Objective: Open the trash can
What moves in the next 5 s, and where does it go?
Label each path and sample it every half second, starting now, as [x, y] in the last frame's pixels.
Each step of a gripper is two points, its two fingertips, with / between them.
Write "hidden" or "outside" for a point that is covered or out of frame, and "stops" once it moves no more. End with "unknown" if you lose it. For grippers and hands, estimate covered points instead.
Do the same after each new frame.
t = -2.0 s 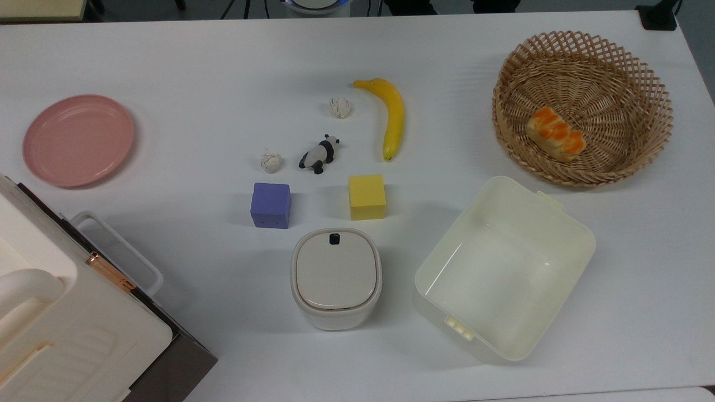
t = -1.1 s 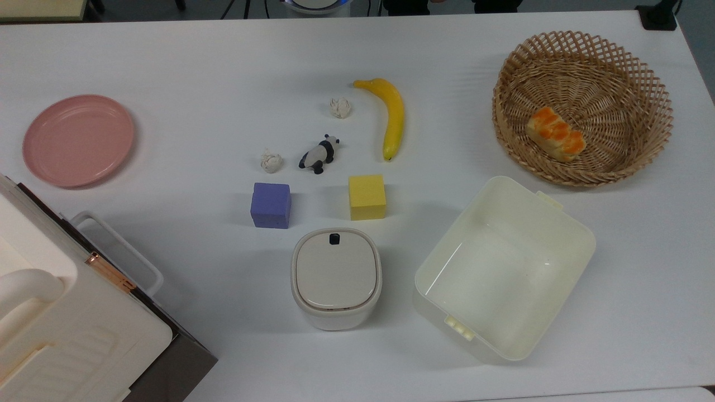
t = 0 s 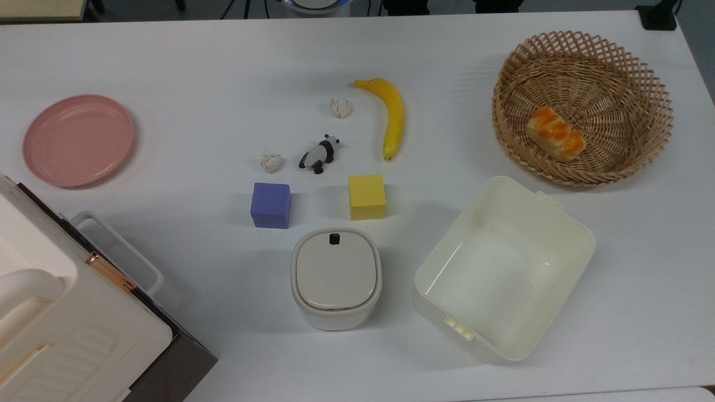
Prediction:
black robot gripper: outside outside outside outside outside [221, 25]/[290, 25] [240, 36]/[308, 34] [275, 48]/[332, 43] [317, 55]/[332, 53] [325, 70]/[331, 70] [329, 117]/[335, 117]

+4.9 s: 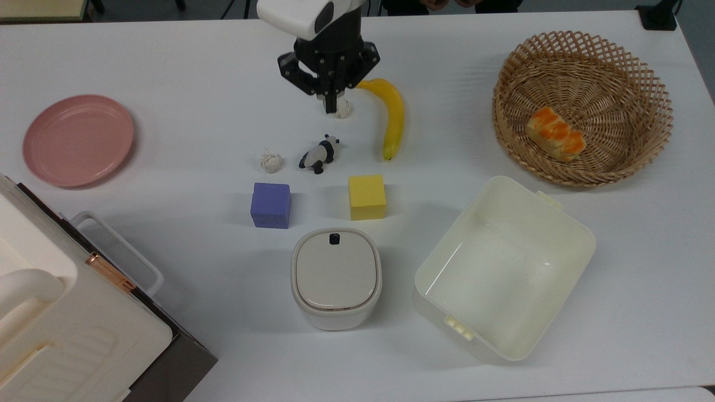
black robot gripper: [328, 112]/[334, 112] [334, 160]/[339, 159] [339, 206]/[344, 205] [336, 237]/[342, 236] [333, 246]/[338, 246] [333, 248]/[339, 247] [333, 249]/[339, 248] [333, 249]/[338, 248] [332, 250]/[337, 249] [330, 242]/[336, 242] [326, 173]/[331, 173]

